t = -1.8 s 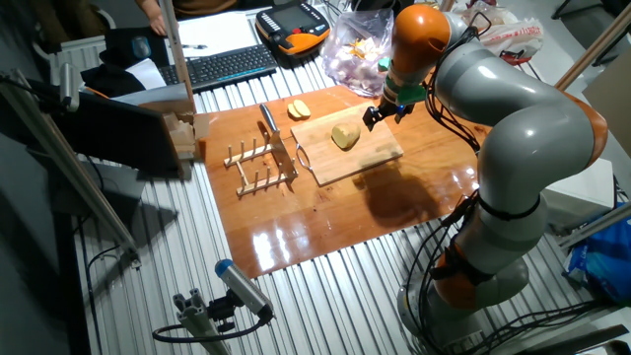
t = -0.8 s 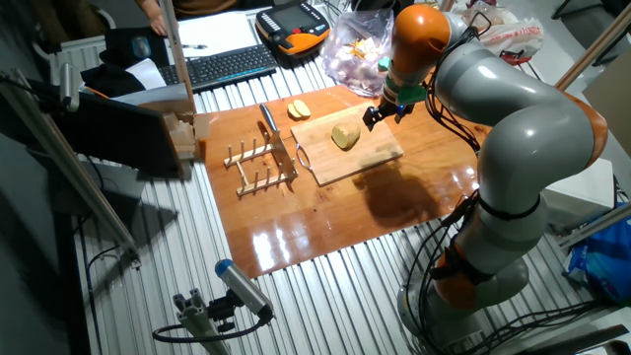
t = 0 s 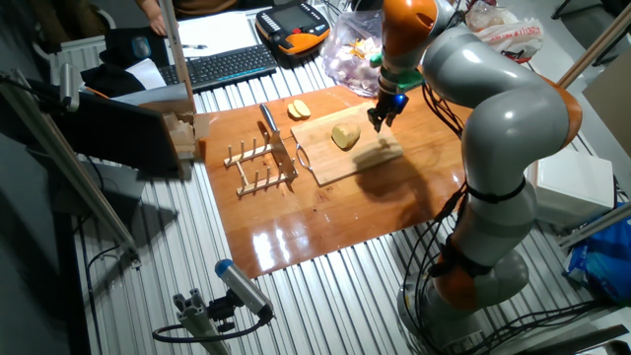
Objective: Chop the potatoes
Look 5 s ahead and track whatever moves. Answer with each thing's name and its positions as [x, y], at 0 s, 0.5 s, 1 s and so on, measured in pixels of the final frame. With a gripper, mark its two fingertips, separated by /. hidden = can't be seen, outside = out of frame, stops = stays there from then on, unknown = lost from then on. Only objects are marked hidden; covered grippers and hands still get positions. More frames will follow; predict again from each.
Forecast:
gripper: [373, 131]/[385, 125] [377, 129]/[381, 128] [379, 129]/[379, 129] [379, 129]/[379, 129] [379, 128]/[379, 128] [379, 129]/[379, 129] [375, 126]/[375, 126] [356, 111]/[356, 111] [342, 126]/[342, 126] [326, 131]/[326, 131] [310, 135]/[310, 135]

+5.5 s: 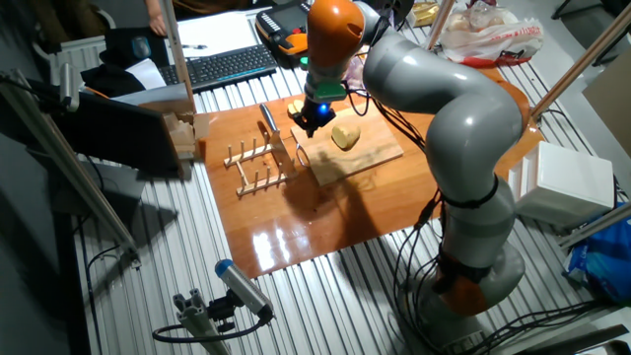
gripper: [308, 135]/[308, 135] [308, 135]/[308, 135] [309, 135]/[309, 135] [294, 136]/[295, 136] [279, 134]/[286, 132] [276, 140]/[284, 137] [278, 148]/[286, 145] [277, 152]/[284, 150] [279, 152]/[282, 152] stops

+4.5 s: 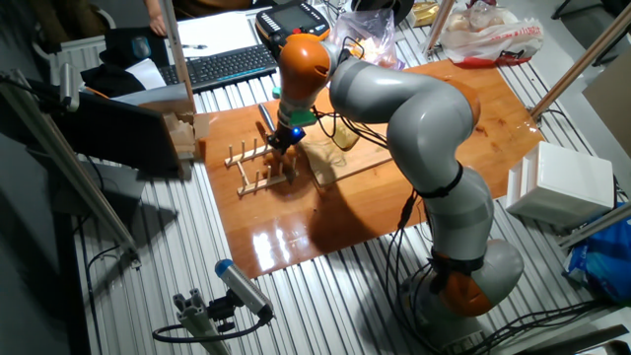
steel cleaver knife: [279, 147] [275, 141] [272, 135] [285, 125] [301, 119] [307, 119] [311, 119] [314, 119] [322, 112] [333, 104] [346, 103]
gripper: [280, 153]/[280, 152] [278, 151]/[279, 151] [273, 145]/[273, 145] [283, 128]/[284, 128] [300, 119]/[301, 119] [315, 121]/[315, 121] [315, 121]/[315, 121] [315, 121]/[315, 121] [320, 112]/[321, 111] [334, 102]/[334, 102] [348, 105]/[348, 104]

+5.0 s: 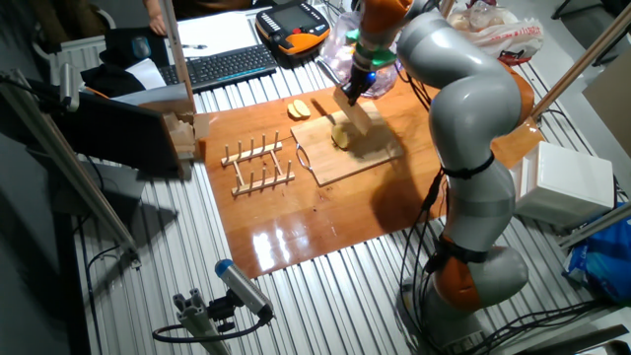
steel cleaver knife: [346, 103] [344, 106] [342, 109] [343, 113] [346, 115] [345, 117] [344, 118] [342, 119] [341, 120] stops
gripper: [347, 105]/[347, 104] [344, 109]/[345, 109] [343, 112]/[344, 112] [344, 117]/[345, 117] [347, 118]/[347, 118] [347, 119]/[347, 119] [346, 121]/[347, 121] [344, 122]/[345, 122] [342, 123]/[343, 122] [340, 124]/[341, 124] [339, 127]/[339, 127]

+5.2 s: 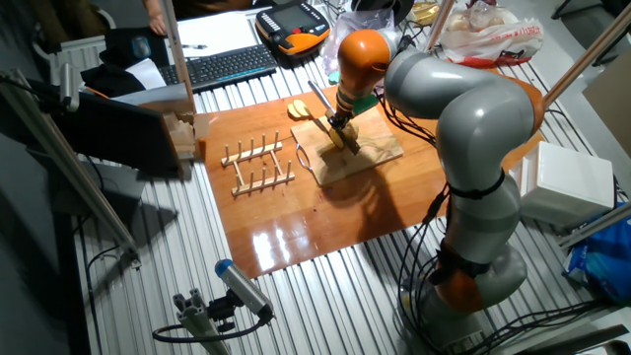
steel cleaver knife: [337, 124] [336, 126] [334, 128] [333, 130] [332, 132] [327, 127] [317, 123] [312, 123] [312, 124] [311, 126] [302, 124]
potato slice: [336, 139] [336, 140] [335, 140] [334, 141] [333, 142] [326, 147] stops
gripper: [338, 128]/[339, 127] [337, 130]/[338, 129] [335, 133]/[335, 133] [334, 134]/[334, 134] [333, 135]/[334, 134] [329, 129]/[329, 129] [319, 127]/[320, 127] [312, 127]/[312, 127] [311, 127]/[312, 127] [311, 127]/[312, 127] [305, 126]/[305, 125]

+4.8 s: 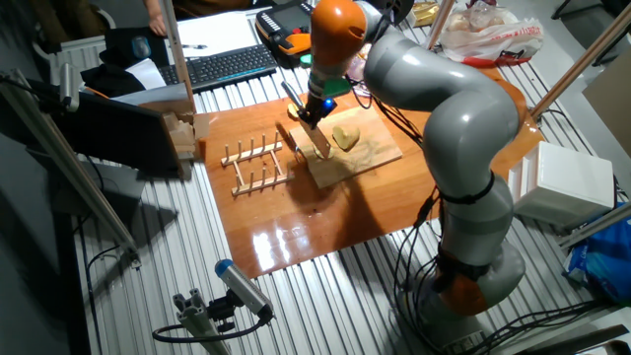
steel cleaver knife: [310, 125] [292, 123] [281, 130] [272, 135] [273, 135] [275, 133] [275, 135] [275, 139] [274, 141] stops
gripper: [310, 127]/[311, 127] [294, 125]/[295, 125] [276, 132]/[277, 132] [272, 134]/[272, 133] [272, 135]/[273, 134] [275, 135]/[275, 135] [274, 138]/[275, 138] [274, 143]/[274, 143] [273, 146]/[274, 146] [272, 148]/[273, 148] [267, 145]/[270, 144]

